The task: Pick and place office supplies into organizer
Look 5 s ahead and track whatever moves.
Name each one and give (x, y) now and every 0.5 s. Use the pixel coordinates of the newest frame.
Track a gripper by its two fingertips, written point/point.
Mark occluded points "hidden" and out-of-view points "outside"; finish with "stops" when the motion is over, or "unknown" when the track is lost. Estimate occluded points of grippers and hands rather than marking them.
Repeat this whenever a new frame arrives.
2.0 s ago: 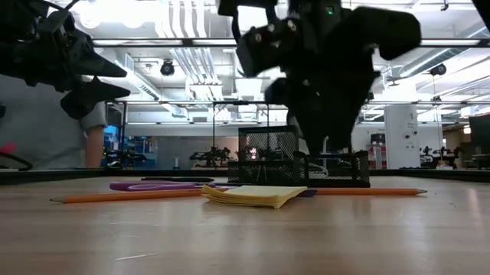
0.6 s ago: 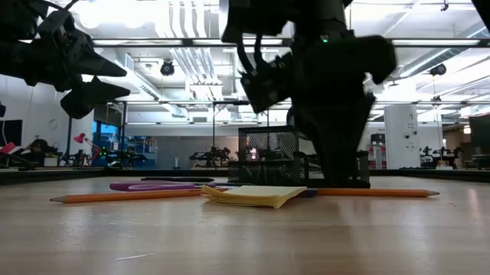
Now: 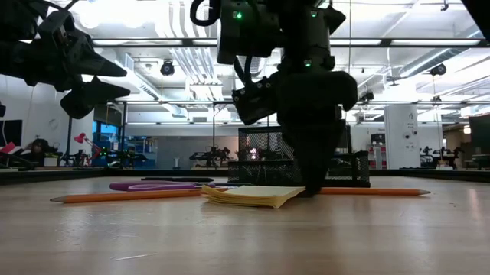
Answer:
small dark blue eraser: (304, 193) (305, 193) (291, 192) (266, 152) (251, 119) (269, 155) hidden hidden hidden hidden hidden
orange pencil: (354, 191) (351, 191) (323, 188) stops
yellow sticky note pad: (253, 196) (252, 196) (233, 198) stops
robot's right gripper: (313, 196)/(310, 194) (315, 205)/(308, 201) (293, 202)/(290, 198) (292, 189)/(290, 188) (251, 119)/(253, 119) (267, 155)/(272, 153) (240, 127)/(239, 127) (249, 155)/(246, 154) (294, 179)/(293, 176) (326, 187)/(322, 185) (342, 196)/(338, 193)

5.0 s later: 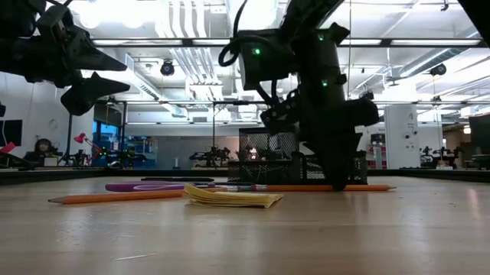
orange pencil: (323, 188) (323, 188) (295, 162) (245, 91) (256, 97) (259, 119) (252, 130) (249, 135) stops
orange pencil: (148, 195) (147, 195) (70, 200) (54, 201) stops
robot's right gripper: (344, 197)/(340, 194) (342, 198)/(342, 198) (308, 168)/(308, 168) (234, 90)/(235, 90) (257, 97)/(257, 97) (261, 117)/(262, 117) (267, 121)/(270, 120) (250, 117)/(261, 115) (153, 131)/(158, 129) (77, 166)/(91, 164) (114, 205)/(119, 200)

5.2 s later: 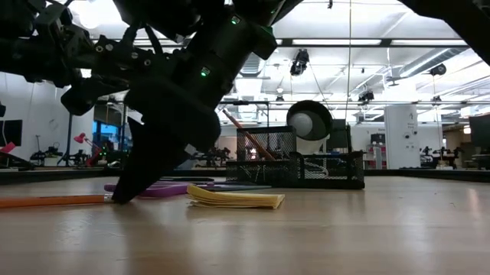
orange pencil: (54, 201) (80, 172) (107, 143) (144, 135) (196, 158) (249, 181) (256, 186) (254, 186) (256, 186) (262, 185) (258, 175)
purple scissors: (182, 189) (187, 188) (192, 188) stops
robot's left gripper: (124, 93)/(121, 77) (124, 93)/(121, 76) (124, 89)/(121, 72) (128, 60)/(123, 41) (129, 58)/(124, 38) (131, 62)/(126, 43) (135, 75)/(131, 57) (135, 86)/(131, 69) (134, 90)/(131, 73) stops
robot's right gripper: (120, 209)/(122, 205) (136, 223)/(136, 222) (150, 170)/(150, 170) (234, 80)/(234, 80) (271, 26)/(271, 26) (298, 51)/(298, 52) (244, 106)/(259, 115) (226, 148)/(241, 152) (223, 182)/(238, 180) (246, 197)/(255, 194) (254, 207)/(255, 207)

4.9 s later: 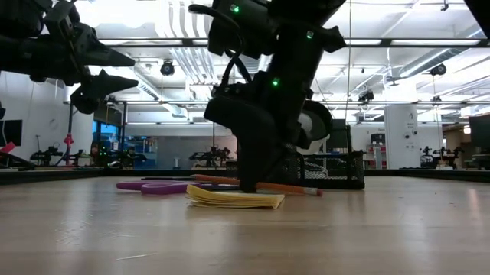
orange pencil: (256, 185) (264, 135) (273, 86) (278, 99) (283, 128) (275, 126) (283, 138) stops
robot's left gripper: (134, 89)/(131, 73) (134, 89)/(131, 72) (134, 86)/(131, 69) (133, 81)/(129, 63) (133, 81)/(129, 63) (132, 79)/(128, 61) (131, 77)/(125, 58) (129, 74)/(122, 55) stops
robot's right gripper: (252, 207)/(253, 207) (289, 128)/(289, 128) (284, 74)/(284, 73) (298, 98)/(297, 97) (304, 107)/(302, 106) (293, 111)/(292, 110) (289, 109)/(279, 102) (281, 87)/(278, 84) (196, 87)/(202, 98) (159, 161)/(167, 160) (158, 177)/(161, 174)

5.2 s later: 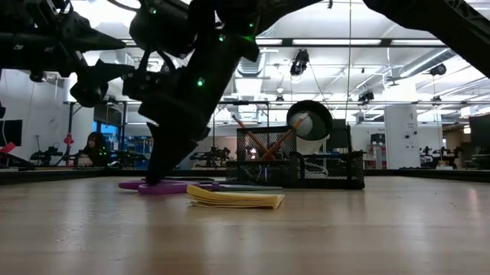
orange pencil: (254, 138) (254, 138) (254, 138) (254, 138) (254, 138) (259, 140) (261, 141) stops
purple scissors: (193, 187) (198, 188) (183, 152) (189, 80) (238, 65) (250, 89) (257, 98) (260, 113) (257, 127) stops
robot's left gripper: (129, 75)/(122, 55) (129, 74)/(122, 55) (129, 51)/(120, 30) (113, 9)/outside (107, 3)/outside (110, 5)/outside (112, 10)/outside (112, 11)/outside (113, 12)/outside (113, 12)/outside (114, 20)/outside
robot's right gripper: (149, 182)/(153, 179) (166, 204)/(166, 201) (152, 173)/(154, 172) (173, 54)/(177, 54) (226, 42)/(231, 41) (241, 77)/(245, 75) (239, 67)/(243, 65) (251, 93)/(255, 91) (244, 101)/(255, 97) (169, 130)/(182, 132) (169, 119)/(175, 120)

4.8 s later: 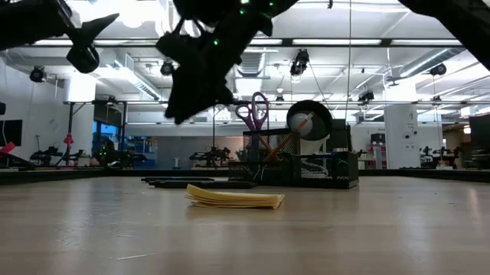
black pen: (178, 180) (178, 180) (178, 180) (178, 180) (181, 159) (187, 125) (205, 70) (235, 57) (243, 41) (246, 49) (247, 50)
robot's left gripper: (116, 20)/outside (106, 38)/(89, 11) (96, 35)/(74, 7) (97, 35)/(75, 8) (97, 36)/(76, 9) (103, 31)/(84, 4) (119, 39)/(109, 16) (147, 57)/(144, 37) (201, 47)/(200, 30) (223, 42)/(219, 25) (233, 43)/(230, 32)
robot's right gripper: (166, 121)/(175, 125) (177, 155)/(182, 154) (191, 174)/(194, 173) (197, 186)/(200, 185) (200, 186)/(200, 186) (192, 143)/(193, 143) (217, 78)/(217, 78) (247, 61)/(248, 61) (256, 47)/(257, 47) (261, 56)/(261, 56) (261, 57)/(262, 56)

